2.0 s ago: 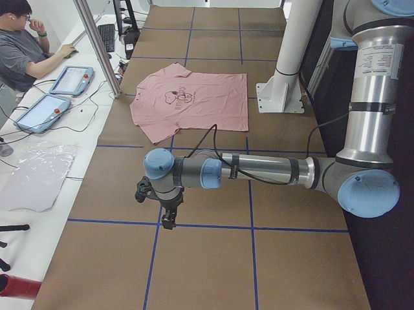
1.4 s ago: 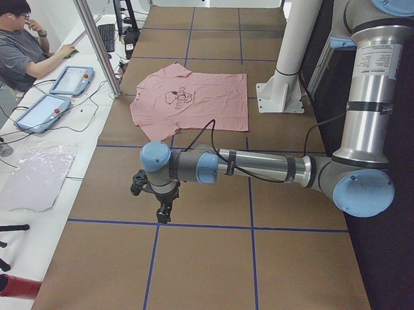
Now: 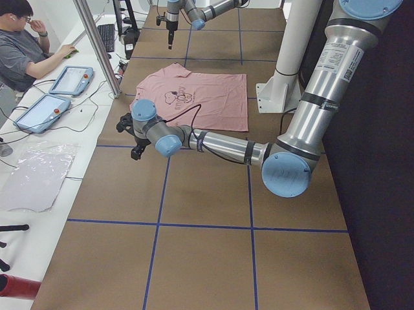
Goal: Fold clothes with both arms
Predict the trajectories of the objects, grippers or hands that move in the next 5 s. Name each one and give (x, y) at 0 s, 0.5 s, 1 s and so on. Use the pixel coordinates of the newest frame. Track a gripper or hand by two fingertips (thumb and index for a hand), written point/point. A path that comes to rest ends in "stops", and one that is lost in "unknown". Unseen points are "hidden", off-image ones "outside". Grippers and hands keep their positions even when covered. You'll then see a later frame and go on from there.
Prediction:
robot's left gripper: (139, 158)/(150, 143) (137, 153)/(148, 139) (137, 152)/(147, 137) (137, 151)/(147, 136) (137, 151)/(147, 136) (137, 151)/(147, 137) (137, 152)/(147, 137) (136, 151)/(147, 136) (139, 144)/(148, 129) (155, 140)/(158, 126) (157, 145)/(158, 133)
robot's right gripper: (171, 49)/(171, 44) (173, 63)/(174, 56) (175, 66)/(176, 59) (175, 66)/(176, 61) (173, 64)/(173, 64) (171, 64)/(171, 64) (165, 73)/(165, 72) (162, 76)/(162, 75) (163, 78)/(163, 72) (167, 70)/(168, 63) (170, 57)/(170, 51)

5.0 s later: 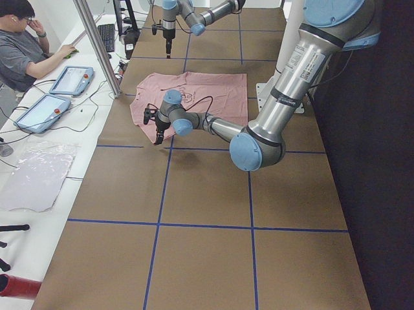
hand on the left: (29, 24)/(28, 18) (33, 22)/(34, 16) (37, 21)/(40, 14) (44, 20)/(48, 14) (55, 23)/(61, 20) (63, 38)/(69, 34) (58, 46)/(63, 43) (57, 49)/(62, 46) (56, 50)/(61, 48) stops
robot's left gripper: (157, 145)/(158, 133) (156, 148)/(157, 138) (156, 147)/(157, 137) (154, 141)/(155, 139) (152, 126)/(152, 125) (152, 107)/(152, 106) (155, 104)/(155, 103) (156, 105)/(155, 93) (169, 104)/(169, 91) (183, 106)/(183, 93) (191, 110)/(191, 97)
robot's right gripper: (170, 57)/(170, 51) (170, 56)/(170, 50) (170, 56)/(170, 49) (171, 56)/(171, 50) (171, 57)/(171, 50) (171, 56)/(171, 49) (172, 56)/(172, 50) (173, 57)/(173, 50) (186, 58)/(188, 52) (211, 63)/(214, 57) (232, 72)/(234, 66)

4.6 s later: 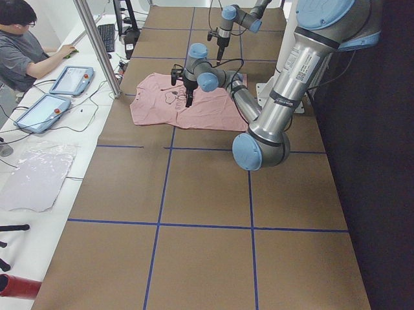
hand on the left: (56, 52)/(61, 50) (55, 53)/(60, 51) (55, 54)/(60, 52) (55, 54)/(60, 52) (55, 54)/(60, 52) (55, 54)/(60, 52) (55, 54)/(60, 52) (54, 51)/(59, 49) (52, 38)/(55, 35) (49, 25)/(51, 21) (45, 18)/(47, 13)
robot's left gripper: (187, 107)/(187, 94) (191, 110)/(191, 98) (191, 110)/(192, 98) (191, 110)/(192, 97) (191, 110)/(192, 97) (191, 111)/(192, 98) (194, 114)/(193, 102) (218, 123)/(214, 110) (238, 129)/(233, 118) (244, 133)/(238, 121) (245, 134)/(240, 123)
robot's right gripper: (218, 65)/(220, 59) (235, 73)/(236, 67) (240, 76)/(242, 68) (242, 77)/(244, 70) (243, 78)/(244, 71) (244, 76)/(244, 75) (244, 75)/(244, 74) stops

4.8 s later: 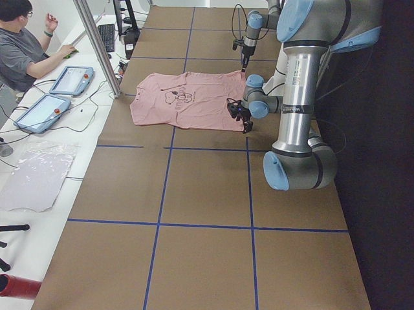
pink T-shirt: (191, 101) (191, 101) (191, 101) (191, 101) (191, 100) (194, 99) (202, 99) (210, 99) (204, 100) (197, 100) (192, 100)
hand on the left: (47, 18)/(49, 14) (43, 17)/(45, 12) (39, 16)/(41, 11) (36, 15)/(38, 10) outside outside outside outside outside outside outside
robot's left gripper: (244, 133)/(239, 122) (246, 134)/(241, 124) (245, 133)/(241, 126) (244, 131)/(242, 127) (245, 129)/(245, 128) (248, 120)/(247, 120) (260, 107)/(260, 107) (270, 99)/(270, 99) (240, 101)/(240, 100) (207, 107)/(207, 107) (177, 118)/(177, 118)
robot's right gripper: (243, 72)/(243, 72) (243, 72)/(243, 72) (243, 72)/(243, 72) (242, 72)/(242, 72) (242, 72)/(242, 71) (243, 69)/(243, 69) (255, 63)/(255, 63) (260, 55)/(260, 55) (231, 59)/(231, 59) (196, 55)/(196, 55) (175, 60)/(175, 60)

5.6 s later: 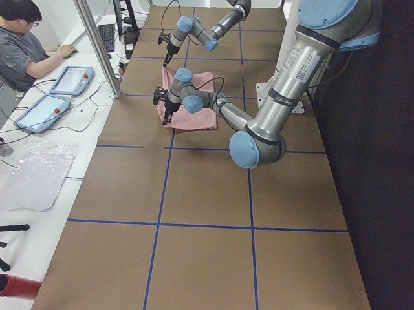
pink T-shirt: (188, 101) (188, 101) (188, 102) (188, 102) (188, 102) (188, 102) (188, 102) (189, 101) (194, 98) (206, 93) (218, 87)
robot's left gripper: (164, 124)/(164, 124) (164, 124)/(164, 124) (164, 125)/(165, 117) (164, 120)/(165, 109) (166, 114)/(167, 102) (167, 113)/(168, 101) (168, 113)/(168, 100) (168, 112)/(168, 100) (168, 110)/(168, 97) (170, 109)/(170, 97) (172, 109)/(173, 96)
robot's right gripper: (164, 66)/(164, 66) (164, 68)/(164, 68) (165, 71)/(166, 67) (181, 70)/(182, 64) (200, 71)/(202, 65) (207, 76)/(209, 69) (209, 77)/(210, 72) (210, 75)/(210, 75) (216, 71)/(216, 71) (238, 67)/(238, 67) (255, 69)/(255, 69)

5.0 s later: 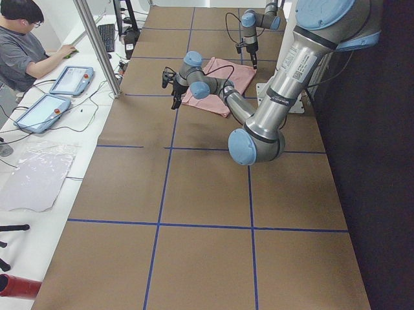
pink T-shirt: (219, 87) (218, 87) (218, 87) (218, 87) (218, 87) (218, 87) (218, 87) (211, 89) (204, 92) (198, 95) (195, 95)
hand on the right: (73, 46)/(77, 50) (73, 46)/(77, 50) (73, 46)/(77, 50) (73, 46)/(77, 50) (73, 46)/(77, 50) (73, 46)/(77, 50) (73, 46)/(77, 50) (73, 46)/(77, 50) (73, 46)/(77, 50) (66, 43)/(69, 45) (43, 35)/(43, 30)
robot's left gripper: (173, 109)/(173, 96) (192, 108)/(189, 96) (221, 112)/(215, 102) (228, 118)/(221, 108) (228, 119)/(222, 111) (225, 115)/(225, 115) (219, 115)/(219, 115) (195, 114)/(195, 114) (168, 111)/(168, 111) (158, 103)/(158, 103) (152, 102)/(152, 102)
robot's right gripper: (255, 69)/(255, 68) (243, 64)/(243, 59) (233, 58)/(233, 53) (231, 58)/(232, 53) (231, 58)/(232, 53) (231, 58)/(232, 53) (231, 57)/(231, 53) stops

